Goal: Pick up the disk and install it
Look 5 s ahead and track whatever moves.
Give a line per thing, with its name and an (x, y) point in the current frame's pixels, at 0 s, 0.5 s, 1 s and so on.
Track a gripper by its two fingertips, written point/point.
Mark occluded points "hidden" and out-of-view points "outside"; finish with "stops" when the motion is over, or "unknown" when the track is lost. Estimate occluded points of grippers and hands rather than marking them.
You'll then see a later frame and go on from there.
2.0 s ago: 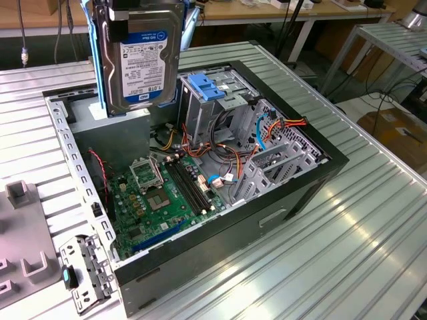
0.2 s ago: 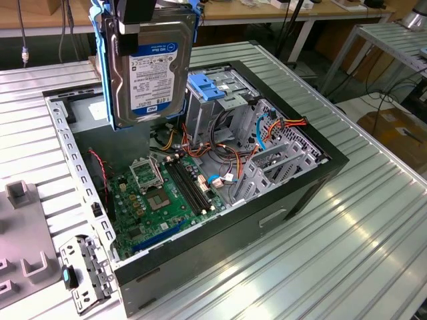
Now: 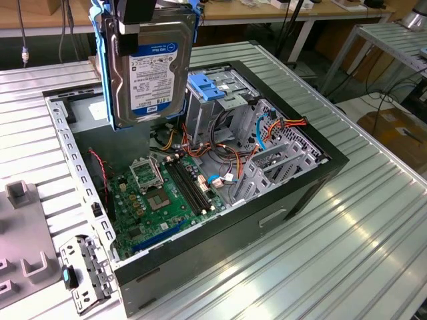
hard disk in blue caddy: (147, 68) (149, 70) (154, 77) (162, 83) (174, 82) (183, 81) (187, 81) (187, 81) (188, 82) (191, 85) (193, 88)
gripper: (120, 41)/(130, 54) (122, 43)/(131, 56) (127, 51)/(137, 64) (135, 57)/(146, 71) (149, 56)/(160, 70) (160, 55)/(171, 68) (162, 54)/(173, 68) (162, 54)/(173, 68) (162, 54)/(173, 68) (162, 54)/(173, 67) (165, 58)/(176, 71)

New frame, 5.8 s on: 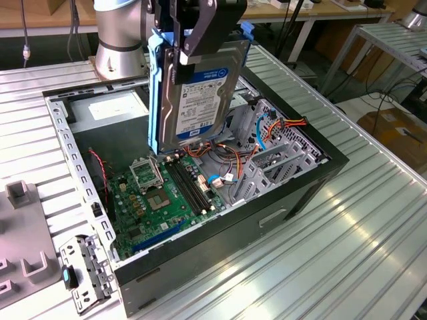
hard disk in blue caddy: (197, 93) (204, 92) (211, 91) (216, 90) (216, 90) (216, 90) (219, 93) (226, 96) (238, 98) (250, 96) (262, 93)
gripper: (172, 67)/(185, 81) (178, 67)/(190, 81) (187, 65)/(199, 79) (192, 65)/(205, 78) (192, 65)/(205, 78) (192, 65)/(205, 78) (193, 65)/(205, 79) (201, 74)/(214, 88) (216, 74)/(229, 87) (230, 72)/(244, 85) (244, 69)/(258, 82)

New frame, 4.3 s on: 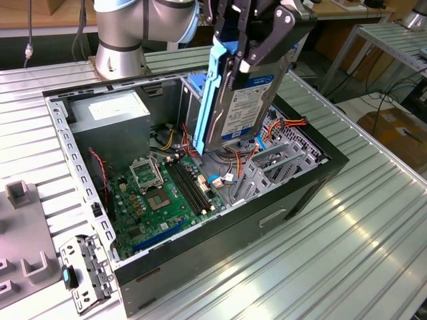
hard disk in blue caddy: (245, 97) (257, 94) (267, 92) (269, 91) (269, 91) (269, 92) (273, 95) (278, 98) (283, 101) (288, 105) (289, 106)
gripper: (225, 72)/(238, 86) (240, 70)/(253, 83) (252, 68)/(266, 80) (255, 68)/(269, 80) (255, 68)/(269, 80) (255, 68)/(269, 80) (262, 75)/(276, 87) (271, 81)/(285, 94) (277, 81)/(291, 94) (279, 81)/(293, 94) (280, 82)/(295, 94)

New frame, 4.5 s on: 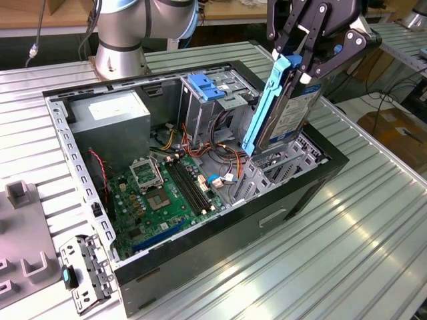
hard disk in blue caddy: (288, 105) (289, 106) (291, 108) (293, 110) (293, 113) (292, 116) (292, 120) (291, 122) stops
gripper: (279, 81)/(293, 94) (280, 82)/(295, 94) (288, 83)/(302, 95) (287, 88)/(301, 99) (287, 93)/(300, 104) (287, 97)/(299, 108) (287, 100)/(299, 111) (286, 102)/(298, 113) stops

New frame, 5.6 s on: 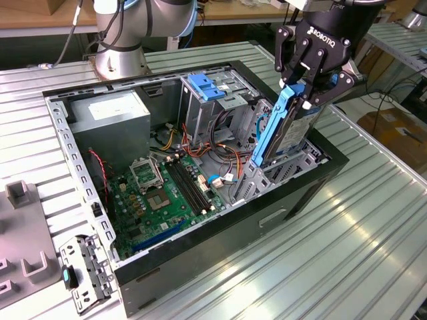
hard disk in blue caddy: (290, 125) (273, 158) (266, 172) stops
gripper: (285, 104)/(297, 115) (283, 104)/(298, 118) (280, 110)/(295, 123) (284, 121)/(287, 124) (284, 128)/(284, 128) (282, 133)/(282, 133) (279, 139)/(280, 139) (277, 143)/(278, 143) stops

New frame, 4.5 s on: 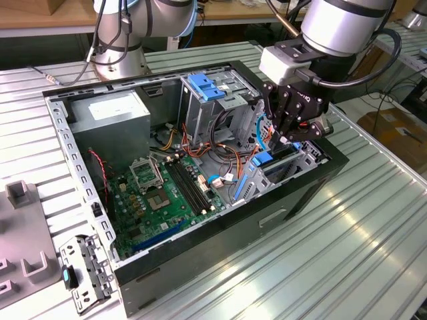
gripper: (276, 145)/(276, 145) (277, 145)/(277, 145) (278, 145)/(278, 145) (280, 144)/(280, 144) (281, 143)/(282, 144) (283, 143)/(283, 143) (285, 142)/(285, 143) (286, 142)/(286, 142) (287, 141)/(287, 142) (288, 141)/(288, 141) (290, 138)/(290, 139)

